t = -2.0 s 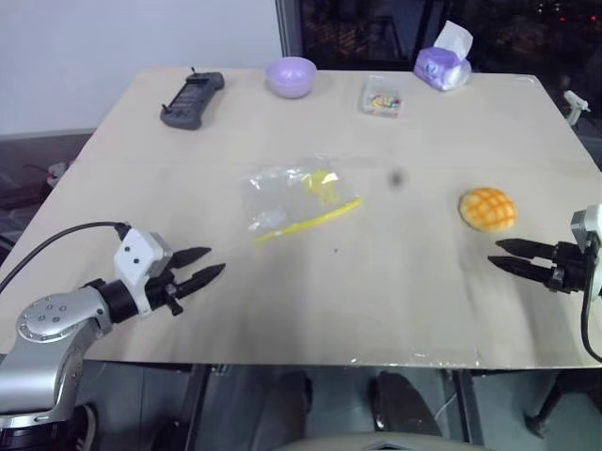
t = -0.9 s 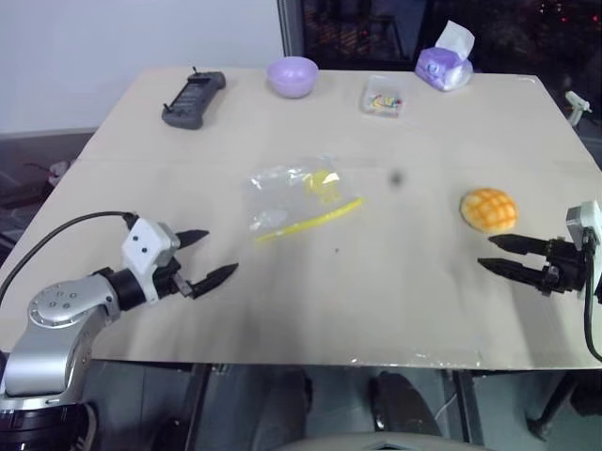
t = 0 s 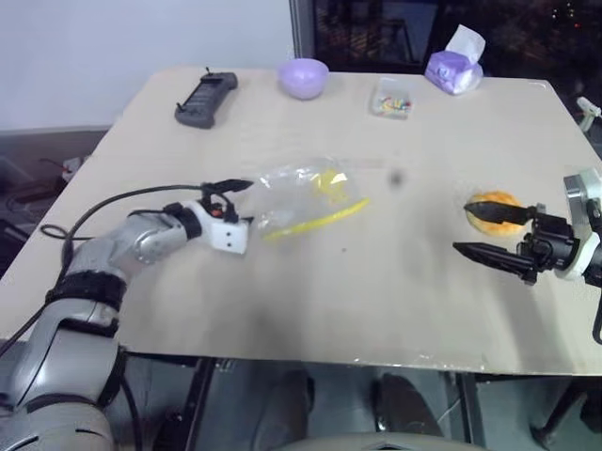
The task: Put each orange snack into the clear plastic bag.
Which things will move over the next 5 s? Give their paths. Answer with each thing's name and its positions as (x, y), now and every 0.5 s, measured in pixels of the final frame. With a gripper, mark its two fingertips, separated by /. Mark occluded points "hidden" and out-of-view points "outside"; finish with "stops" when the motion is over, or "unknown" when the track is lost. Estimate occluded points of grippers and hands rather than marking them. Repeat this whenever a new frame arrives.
clear plastic bag with yellow zipper: (307, 196) (324, 196) (326, 196) (346, 180) (339, 191) (337, 193) (334, 191) (327, 207) (329, 195) (315, 183) (310, 185)
round orange bun: (496, 213) (502, 219) (503, 219) (482, 208) stops
left gripper: (254, 182)/(254, 218) (277, 185)/(277, 210) (285, 196)/(282, 202) (310, 172)/(310, 176) (309, 189)/(308, 193) (303, 195)/(302, 198) (277, 178)/(289, 196) (316, 209)/(320, 235) (284, 193)/(293, 216) (303, 206)/(309, 227) (300, 199)/(307, 220)
right gripper: (463, 207)/(452, 244) (452, 210)/(443, 252) (451, 209)/(441, 250) (406, 202)/(385, 240) (391, 179)/(376, 217) (388, 198)/(388, 203) (382, 195)/(382, 200) (374, 198)/(374, 203) (373, 195)/(373, 199) (356, 186)/(355, 191) (346, 191)/(345, 195)

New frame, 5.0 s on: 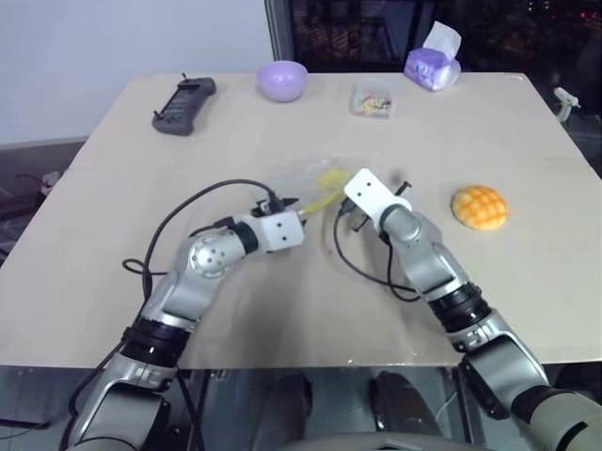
clear plastic bag with yellow zipper: (310, 185) (311, 185) (312, 184) (313, 186) (315, 188) (317, 186) (319, 186) (319, 191) (318, 199) (319, 204) (329, 197)
left gripper: (300, 199)/(307, 220) (301, 201)/(305, 216) (302, 203)/(304, 212) (303, 205)/(303, 210) (304, 206)/(304, 211) (307, 206)/(307, 210) (307, 206)/(307, 211) (310, 208)/(310, 214) (314, 212)/(313, 219) (313, 211)/(312, 219) (312, 203)/(311, 210)
right gripper: (346, 191)/(345, 195) (344, 188)/(340, 195) (342, 185)/(335, 195) (325, 193)/(324, 196) (320, 200)/(318, 203) (309, 203)/(308, 207) (313, 206)/(313, 209) (325, 208)/(325, 213) (337, 203)/(334, 221) (340, 185)/(331, 224) (433, 178)/(409, 217)

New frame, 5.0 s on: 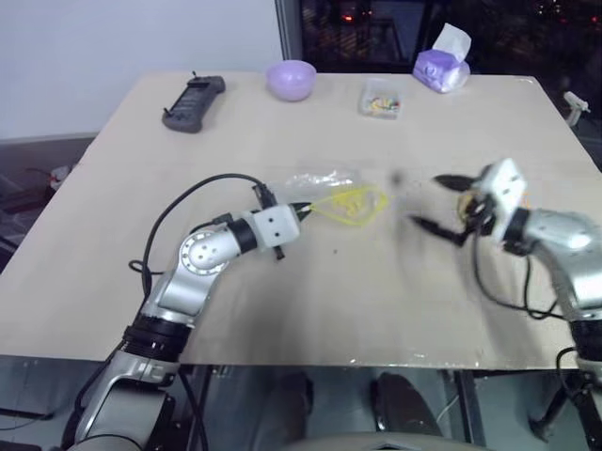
clear plastic bag with yellow zipper: (329, 197) (329, 195) (330, 196) (332, 196) (339, 197) (344, 199) (347, 200) stops
round orange bun: (486, 210) (486, 210) (486, 211) (406, 202) (379, 214) (370, 214) (363, 209) stops
left gripper: (312, 203)/(311, 210) (312, 205)/(311, 211) (312, 205)/(311, 211) (316, 205)/(315, 211) (329, 205)/(328, 212) (340, 208)/(338, 215) stops
right gripper: (433, 178)/(409, 217) (499, 197)/(471, 208) (485, 206)/(483, 209) (414, 191)/(404, 198) (383, 204)/(375, 210) (372, 207)/(367, 210) (386, 210)/(378, 220) (412, 218)/(400, 236) (421, 212)/(411, 231) (412, 208)/(407, 218) (407, 206)/(405, 212)

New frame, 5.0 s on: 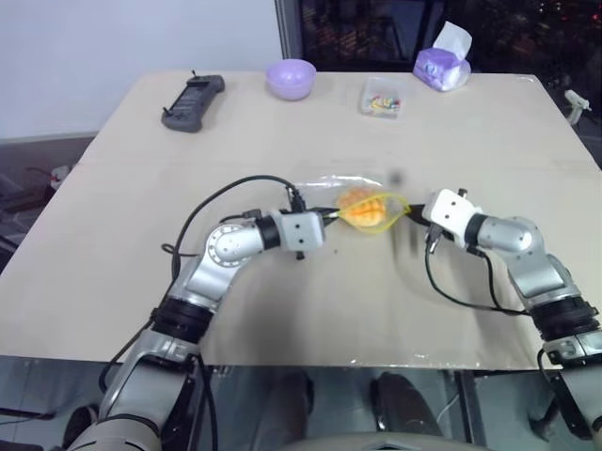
clear plastic bag with yellow zipper: (350, 201) (342, 195) (329, 193) (328, 191) (329, 190) (330, 186) (329, 186) (356, 158) (356, 183) (357, 195) (357, 200)
round orange bun: (362, 208) (348, 200) (330, 195) (329, 194) (329, 194) (332, 188) (334, 188) (366, 164) (355, 193) (356, 197) (357, 200)
left gripper: (340, 209)/(339, 216) (330, 191)/(329, 198) (322, 173)/(323, 179) (318, 178)/(319, 185) (318, 179)/(319, 186) (317, 179)/(319, 186) (317, 180)/(319, 187) (320, 139)/(322, 146) (325, 165)/(326, 172) (330, 191)/(329, 199) (338, 191)/(335, 200)
right gripper: (407, 206)/(405, 212) (402, 193)/(399, 206) (392, 182)/(387, 202) (376, 196)/(365, 223) (391, 183)/(376, 207) (373, 173)/(361, 197) (369, 180)/(367, 187) (406, 109)/(404, 118) (422, 143)/(411, 167) (357, 171)/(354, 197) (327, 184)/(326, 210)

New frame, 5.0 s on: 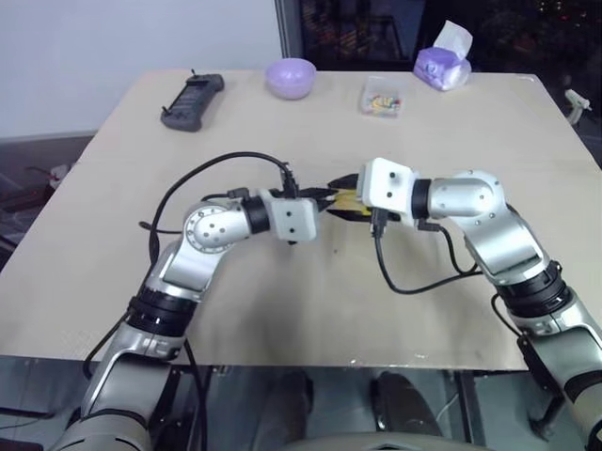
right gripper: (327, 184)/(326, 210) (327, 188)/(326, 208) (328, 188)/(328, 207) (331, 187)/(330, 206) (334, 185)/(333, 204) (336, 186)/(336, 202) (341, 189)/(341, 198) (343, 187)/(343, 198) (345, 181)/(344, 202) (347, 175)/(344, 207) (333, 187)/(334, 200)

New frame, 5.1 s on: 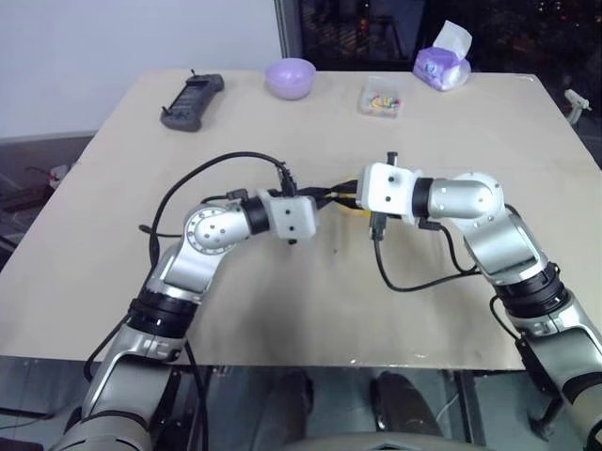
right gripper: (330, 189)/(332, 199) (330, 189)/(332, 199) (335, 186)/(336, 195) (341, 181)/(340, 191) (337, 182)/(336, 193) (334, 183)/(333, 196) (332, 185)/(332, 198) (334, 190)/(335, 196) (334, 190)/(335, 196) (333, 186)/(333, 200) (331, 183)/(332, 204)

